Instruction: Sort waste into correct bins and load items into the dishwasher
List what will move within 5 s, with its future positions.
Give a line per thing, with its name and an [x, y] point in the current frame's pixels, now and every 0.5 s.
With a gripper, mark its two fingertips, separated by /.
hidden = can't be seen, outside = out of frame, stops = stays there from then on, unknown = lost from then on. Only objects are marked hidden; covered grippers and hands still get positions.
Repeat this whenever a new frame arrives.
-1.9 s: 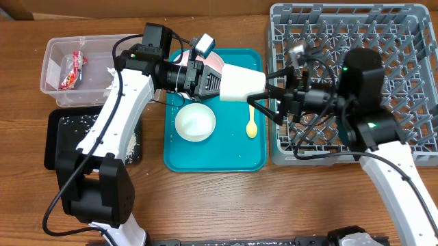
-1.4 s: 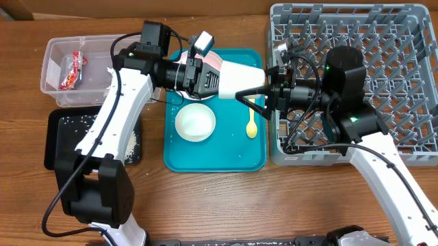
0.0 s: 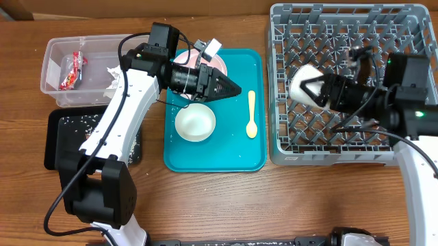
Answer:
white cup: [309, 86] [332, 121] [324, 135] [310, 137] stops
yellow plastic spoon: [251, 115] [251, 115] [251, 115] [251, 115] [251, 115] [251, 115] [250, 115] [255, 106] [272, 87] [295, 86] [325, 114]
robot's left gripper: [237, 92]/[240, 90] [215, 96]/[223, 95] [204, 98]/[213, 97] [200, 98]/[210, 97] [193, 98]/[206, 96] [171, 95]/[186, 90] [168, 96]/[186, 90] [166, 97]/[186, 91] stops
robot's right gripper: [303, 88]/[319, 90] [321, 123]/[345, 129] [314, 131]/[338, 137] [313, 118]/[342, 126] [260, 98]/[286, 97] [244, 111]/[263, 110] [243, 121]/[256, 121] [246, 119]/[247, 120] [249, 104]/[250, 104] [325, 81]/[325, 81] [332, 119]/[333, 121]

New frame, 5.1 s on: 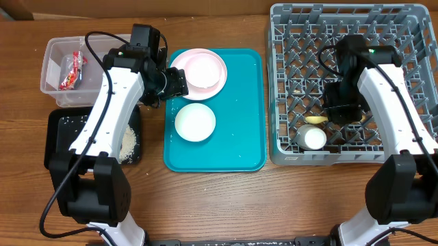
pink bowl: [203, 70] [203, 70] [203, 70] [203, 70] [202, 70] [205, 70] [270, 22] [300, 13] [315, 19] [311, 17] [311, 14]
robot's left gripper: [164, 97]/[187, 90] [164, 96]/[188, 89] [151, 92]/[178, 83] [116, 88]/[147, 75] [113, 88]/[144, 75] stops
robot's right gripper: [331, 116]/[333, 121] [304, 66]/[326, 86] [227, 53]/[256, 58] [217, 68]/[234, 71] [214, 78]/[222, 80] [221, 77]/[221, 77] [305, 24]/[306, 25] [343, 12]/[343, 12] [326, 24]/[326, 24] [322, 24]/[322, 24] [303, 32]/[319, 28]

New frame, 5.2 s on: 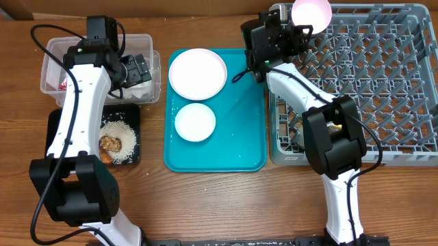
pink bowl: [311, 14] [312, 14] [311, 14] [310, 14] [311, 15] [311, 15] [307, 15] [307, 15] [313, 5] [310, 6] [316, 21]
robot's right gripper: [296, 34]/[313, 30] [295, 32]/[317, 27] [316, 5]/[336, 12] [312, 16]/[324, 26] [314, 21]/[324, 31] [316, 26]/[322, 31] [320, 30]/[320, 30] [320, 33]/[320, 33] [335, 16]/[336, 16] [323, 18]/[323, 18] [323, 28]/[323, 28]

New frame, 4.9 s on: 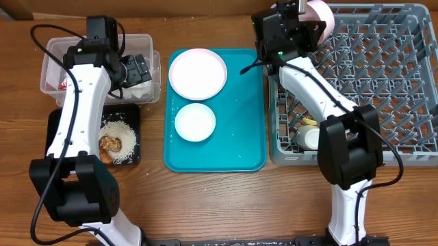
pink bowl: [318, 20] [308, 22] [298, 26] [290, 37] [287, 44] stops
white bowl: [195, 122] [195, 122] [195, 122] [195, 122] [195, 122] [195, 122] [196, 123] [218, 115] [308, 60] [320, 58] [315, 59]
robot's right gripper: [324, 28]/[324, 28] [314, 28]/[314, 28] [297, 32]/[306, 29] [283, 32]/[297, 28] [238, 74]/[262, 65] [212, 119]/[223, 118] [214, 127]/[220, 128] [230, 128]/[231, 128] [336, 73]/[336, 73] [333, 59]/[333, 59] [328, 58]/[328, 58]

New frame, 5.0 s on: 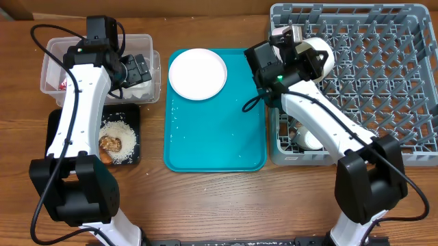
white bowl: [315, 59] [311, 67] [302, 79] [292, 91] [289, 92] [289, 92] [289, 92] [289, 92] [289, 92] hidden [289, 93]
pink plate: [198, 74] [198, 74] [198, 74] [198, 74] [198, 74] [198, 74] [198, 74] [201, 78] [206, 100] [218, 90] [274, 42]
robot's right gripper: [328, 58]/[328, 58] [324, 65]/[324, 65] [301, 75]/[307, 67] [270, 76]/[283, 64] [207, 103]/[235, 83] [207, 72]/[224, 70] [215, 81]/[229, 83] [224, 92]/[228, 93] [237, 112]/[237, 112] [248, 96]/[248, 96] [311, 54]/[311, 54]

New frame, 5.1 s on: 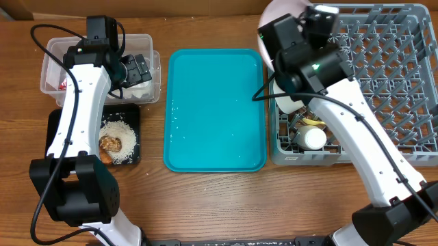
pink plate: [287, 31] [361, 20] [346, 35] [331, 49] stops
robot's right gripper: [325, 50]/[325, 50] [378, 43]/[378, 43] [357, 57]/[357, 57] [337, 65]/[370, 73] [333, 76]/[385, 81] [361, 170]/[415, 167] [362, 126]/[412, 133] [333, 127]/[371, 128] [323, 135]/[359, 133] [319, 138]/[353, 136] [318, 138]/[353, 136]

